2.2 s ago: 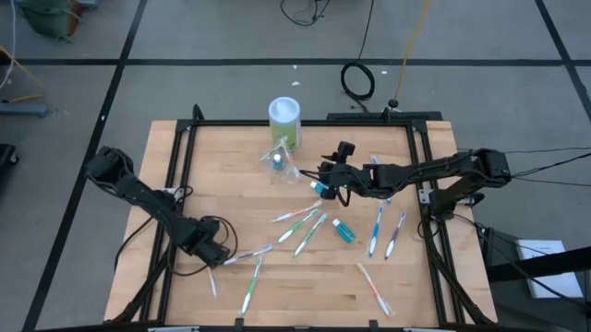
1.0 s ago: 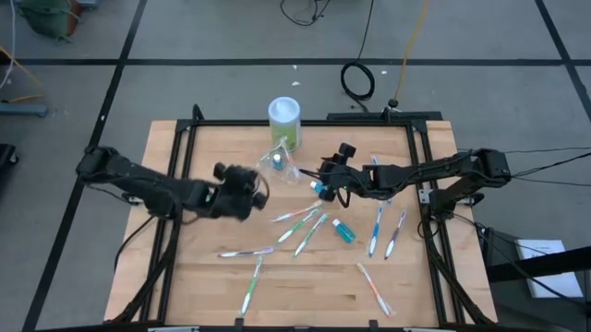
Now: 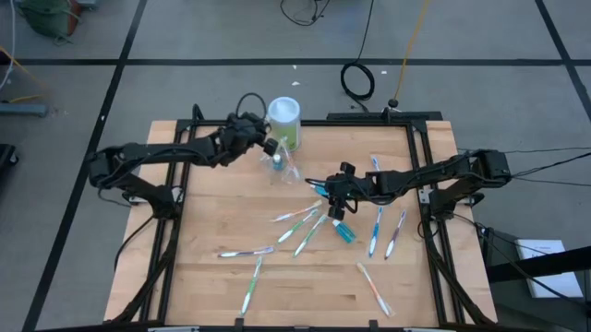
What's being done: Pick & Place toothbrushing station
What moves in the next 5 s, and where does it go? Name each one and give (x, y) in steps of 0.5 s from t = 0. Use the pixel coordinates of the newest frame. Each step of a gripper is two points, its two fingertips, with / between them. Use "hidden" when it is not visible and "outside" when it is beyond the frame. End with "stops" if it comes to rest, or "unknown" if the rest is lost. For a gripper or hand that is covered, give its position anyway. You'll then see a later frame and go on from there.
small blue mouthwash bottle: (322, 191) (322, 191) (322, 191) (322, 190) (320, 190) (317, 191) (314, 191) (311, 193) (309, 194) (308, 193) (303, 189)
robot's left gripper: (266, 124)/(268, 125) (263, 131)/(265, 133) (259, 135)/(265, 140) (258, 134)/(267, 143) (268, 151)/(275, 161) (269, 153)/(275, 164) (275, 168)/(280, 179) (294, 184)/(299, 193) (294, 189)/(300, 196) stops
robot's right gripper: (322, 195)/(325, 186) (323, 195)/(325, 186) (323, 195)/(325, 185) (322, 192)/(326, 180) (319, 195)/(323, 185) (320, 195)/(322, 187) (312, 195)/(314, 187) (303, 202)/(302, 192) (302, 197)/(302, 187) stops

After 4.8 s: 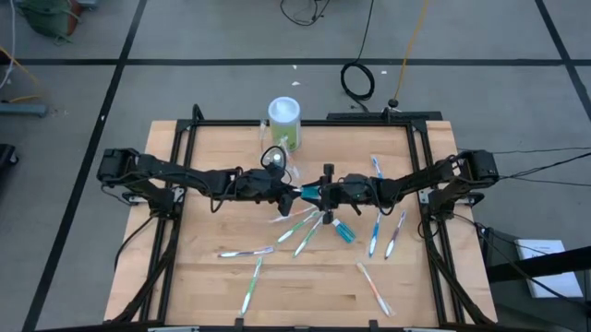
small blue mouthwash bottle: (308, 193) (294, 183) (280, 173) (272, 160) (274, 157) (277, 161) stops
robot's left gripper: (298, 190)/(300, 194) (297, 191)/(300, 194) (280, 179)/(283, 182) (263, 156)/(266, 161) (270, 159)/(273, 164) (273, 164)/(276, 168) (275, 160)/(280, 169) (277, 159)/(282, 169) (273, 173)/(277, 183) (274, 179)/(277, 190) (277, 178)/(280, 189)
robot's right gripper: (302, 197)/(302, 186) (302, 197)/(302, 185) (303, 191)/(306, 176) (303, 188)/(306, 173) (305, 184)/(308, 170) (305, 184)/(308, 171) (305, 184)/(308, 171) (305, 184)/(308, 171) (307, 197)/(308, 184) (341, 182)/(346, 172) (368, 168)/(377, 162)

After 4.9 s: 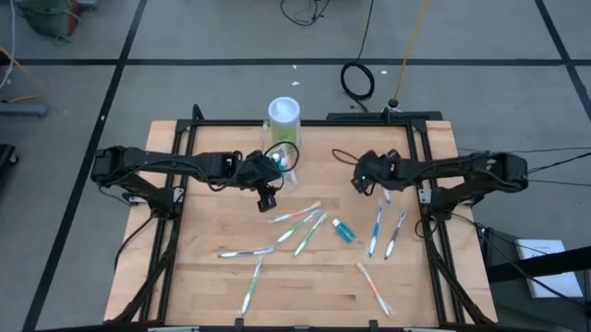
orange and white toothbrush: (264, 144) (264, 144) (264, 144) (264, 144) (264, 144) (264, 144) (264, 144) (273, 147) stops
small blue mouthwash bottle: (276, 162) (276, 162) (276, 162) (276, 163) (276, 163) (276, 163) (276, 163) (289, 165) (293, 166) stops
small blue mouthwash bottle: (283, 165) (283, 165) (283, 165) (283, 165) (283, 166) (283, 166) (283, 166) (296, 168) stops
clear plastic pouch: (279, 166) (279, 166) (279, 166) (279, 166) (279, 166) (279, 166) (279, 166) (291, 167) (295, 168) stops
blue and white toothbrush: (380, 179) (380, 179) (364, 177) (341, 174) (320, 171) (292, 165) (289, 163) (303, 162) (313, 157) (316, 160) (318, 163)
robot's left gripper: (277, 178)/(280, 189) (277, 178)/(280, 189) (277, 179)/(280, 189) (267, 171)/(270, 182) (254, 153)/(260, 164) (254, 154)/(260, 165) (253, 156)/(258, 167) (250, 160)/(256, 171) (250, 161)/(257, 171) (251, 161)/(258, 170) (256, 162)/(263, 172)
robot's right gripper: (364, 168)/(373, 161) (370, 170)/(379, 166) (354, 169)/(355, 168) (337, 165)/(337, 165) (306, 159)/(306, 159) (280, 149)/(280, 149) (278, 150)/(278, 149) (298, 152)/(299, 152) (310, 149)/(314, 146) (312, 162)/(317, 157) (323, 147)/(329, 141)

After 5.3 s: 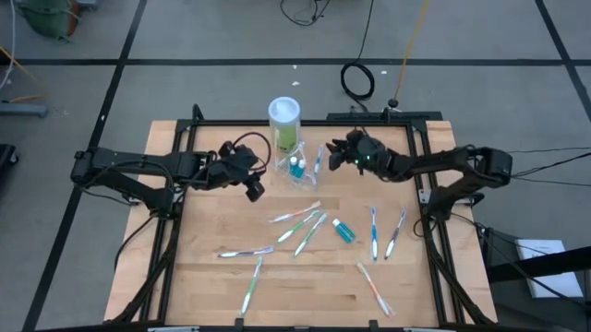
blue and white toothbrush: (318, 163) (318, 163) (317, 164) (314, 162) (314, 163) (314, 163) (314, 163) (317, 162) (320, 157) (317, 148) (311, 167)
robot's left gripper: (258, 161)/(265, 171) (261, 160)/(268, 170) (267, 159)/(273, 169) (268, 158)/(274, 169) (267, 159)/(272, 170) (266, 159)/(272, 170) (266, 161)/(272, 172) (266, 161)/(272, 172) (265, 163)/(270, 174) (270, 167)/(276, 178) (301, 165)/(305, 177)
robot's right gripper: (326, 144)/(331, 141) (325, 155)/(329, 155) (320, 158)/(324, 159) (312, 156)/(315, 159) (315, 153)/(318, 151) (328, 175)/(332, 171) (321, 183)/(325, 179) (325, 180)/(326, 179) (337, 167)/(338, 167) (336, 163)/(336, 163) (336, 171)/(336, 171)

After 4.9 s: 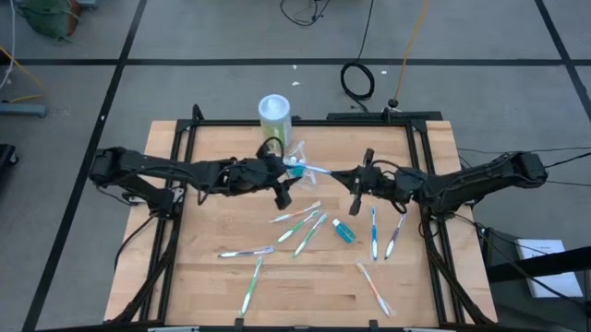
blue and white toothbrush: (309, 168) (318, 162) (318, 161) (312, 163) (306, 166) (300, 169) (294, 172) hidden (295, 173) stops
robot's left gripper: (296, 166)/(301, 177) (313, 154)/(316, 169) (313, 150)/(316, 163) (315, 161)/(315, 162) (299, 143)/(300, 143) (309, 161)/(310, 162) (312, 166)/(312, 166) (306, 163)/(311, 172) (280, 154)/(284, 166) (257, 202)/(259, 211) (262, 244)/(262, 252)
robot's right gripper: (333, 172)/(333, 172) (347, 170)/(347, 170) (346, 175)/(346, 175) (344, 176)/(344, 174) (349, 164)/(354, 156) stops

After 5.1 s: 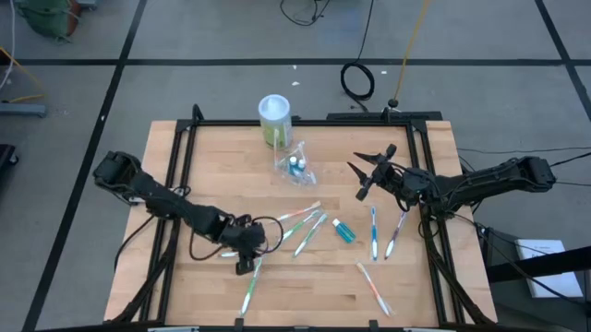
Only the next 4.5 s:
purple and white toothbrush: (246, 253) (246, 253) (256, 217) (272, 170) (286, 142) (285, 144) (279, 155) (282, 154) stops
robot's left gripper: (259, 247)/(260, 256) (254, 248)/(255, 256) (261, 230)/(261, 231) (286, 168)/(287, 168) (289, 140)/(289, 140) (290, 144)/(290, 144) (280, 149)/(281, 150) (279, 152)/(283, 154) (267, 144)/(278, 152) (280, 160)/(286, 171)
robot's right gripper: (349, 161)/(355, 153) (349, 160)/(355, 152) (349, 160)/(355, 152) (349, 160)/(355, 152) (349, 160)/(355, 152) (349, 161)/(354, 153) (349, 162)/(354, 154) (349, 162)/(354, 154) (344, 172)/(348, 164) (322, 203)/(324, 194)

